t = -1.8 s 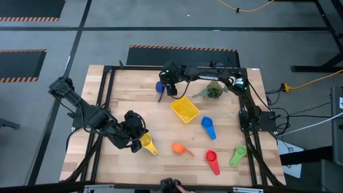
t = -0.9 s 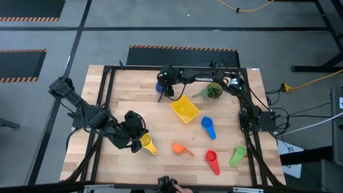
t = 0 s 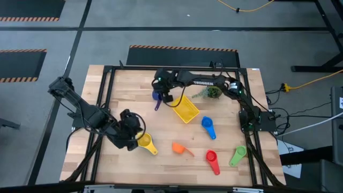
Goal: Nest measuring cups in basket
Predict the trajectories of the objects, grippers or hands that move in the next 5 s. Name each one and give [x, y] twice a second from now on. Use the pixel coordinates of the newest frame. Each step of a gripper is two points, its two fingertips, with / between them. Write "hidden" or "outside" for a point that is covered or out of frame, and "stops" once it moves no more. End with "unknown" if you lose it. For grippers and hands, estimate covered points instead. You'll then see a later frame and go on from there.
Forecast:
dark blue measuring cup: [157, 98] [153, 121] [150, 141] [147, 144] [147, 141] [147, 139] [146, 139] [146, 142] stops
robot's left gripper: [143, 130]/[143, 130] [127, 124]/[127, 124] [131, 131]/[131, 131] [132, 132]/[132, 132] stops
robot's right gripper: [158, 90]/[158, 90] [152, 111]/[152, 111] [148, 135]/[148, 134] [143, 136]/[143, 135] [142, 132]/[142, 131] [145, 131]/[144, 131] [145, 130]/[143, 128] [147, 131]/[144, 128] [163, 127]/[160, 124] [182, 130]/[180, 126] [196, 137]/[194, 134]

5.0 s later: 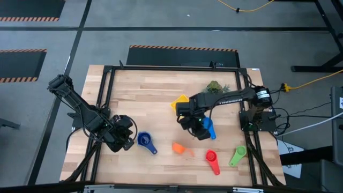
orange measuring cup: [181, 149] [181, 149] [181, 149] [181, 149] [180, 149] [180, 148] [177, 146] [171, 142] [165, 138] [159, 136] [152, 134]
robot's right gripper: [196, 137]/[194, 134] [189, 142]/[188, 139] [187, 146]/[185, 143] [184, 148]/[182, 145] [184, 148]/[182, 145] [183, 150]/[181, 147] [181, 150]/[179, 147] [179, 148]/[178, 148] [166, 142]/[166, 142] [155, 137]/[155, 137] [152, 137]/[152, 136]

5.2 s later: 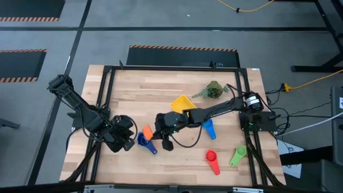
robot's left gripper: [134, 134]/[134, 134] [134, 134]/[134, 134] [134, 134]/[134, 134] [134, 134]/[134, 134] [134, 134]/[134, 134] [138, 139]/[138, 139] [148, 160]/[148, 160] [148, 163]/[148, 163] [151, 159]/[151, 159] [152, 155]/[153, 156] [154, 154]/[154, 154]
robot's right gripper: [151, 138]/[151, 138] [150, 141]/[150, 140] [150, 141]/[150, 140] [151, 142]/[150, 139] [149, 142]/[148, 139] [151, 131]/[150, 128] [154, 120]/[153, 117] [156, 120]/[156, 117] [155, 125]/[155, 122] [156, 134]/[156, 132] [157, 146]/[157, 143]

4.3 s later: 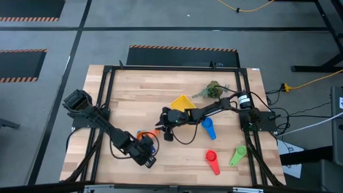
robot's left gripper: [152, 156]/[152, 157] [153, 154]/[153, 155] [154, 153]/[154, 154] [153, 154]/[153, 154] [153, 154]/[154, 154] [154, 154]/[154, 154] [149, 159]/[150, 160] [144, 149]/[144, 149] [147, 140]/[147, 140] [150, 139]/[150, 139] [153, 138]/[153, 138]
robot's right gripper: [155, 129]/[155, 127] [157, 142]/[157, 139] [157, 148]/[156, 145] [153, 133]/[153, 130] [156, 142]/[155, 139] [155, 150]/[155, 147] [155, 144]/[154, 141] [154, 132]/[154, 129] [155, 133]/[154, 130] [156, 134]/[155, 131] [161, 133]/[161, 130]

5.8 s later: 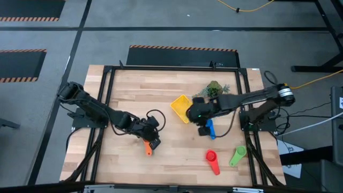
bright blue measuring cup: [208, 127] [208, 127] [208, 127] [208, 127] [208, 126] [209, 127] [204, 127] [197, 127] [189, 129] [184, 129] [181, 127]
robot's left gripper: [159, 136]/[160, 137] [160, 136]/[160, 137] [160, 136]/[160, 137] [160, 136]/[160, 137] [160, 136]/[160, 137] [161, 136]/[161, 136] [169, 127]/[170, 127] [175, 117]/[176, 118] [178, 116]/[179, 116] stops
robot's right gripper: [193, 122]/[193, 119] [211, 117]/[211, 115] [209, 116]/[211, 114] [209, 117]/[211, 115] [209, 119]/[210, 117] [209, 118]/[209, 118] [207, 118]/[207, 118] [192, 120]/[192, 119] [186, 121]/[186, 121] [181, 122]/[180, 122] [178, 119]/[178, 119]

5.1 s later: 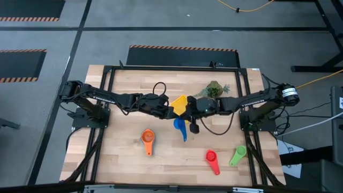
bright blue measuring cup: [181, 127] [184, 129] [182, 132] [180, 132] [178, 132] [177, 132] [176, 133] [175, 136] [167, 138] [158, 139] [151, 142]
robot's left gripper: [178, 116]/[179, 116] [178, 118]/[179, 118] [176, 121]/[177, 121] [176, 122]/[178, 122] [177, 122]/[177, 122] [177, 123]/[177, 123] [177, 123]/[177, 123] [176, 125]/[176, 125] [173, 134]/[173, 134] [163, 129]/[163, 130] [156, 133]/[156, 133]
robot's right gripper: [178, 118]/[178, 118] [181, 121]/[181, 121] [179, 124]/[179, 124] [176, 123]/[176, 123] [175, 123]/[175, 123] [175, 124]/[175, 123] [175, 125]/[175, 122] [183, 125]/[182, 122] [188, 125]/[187, 122] stops

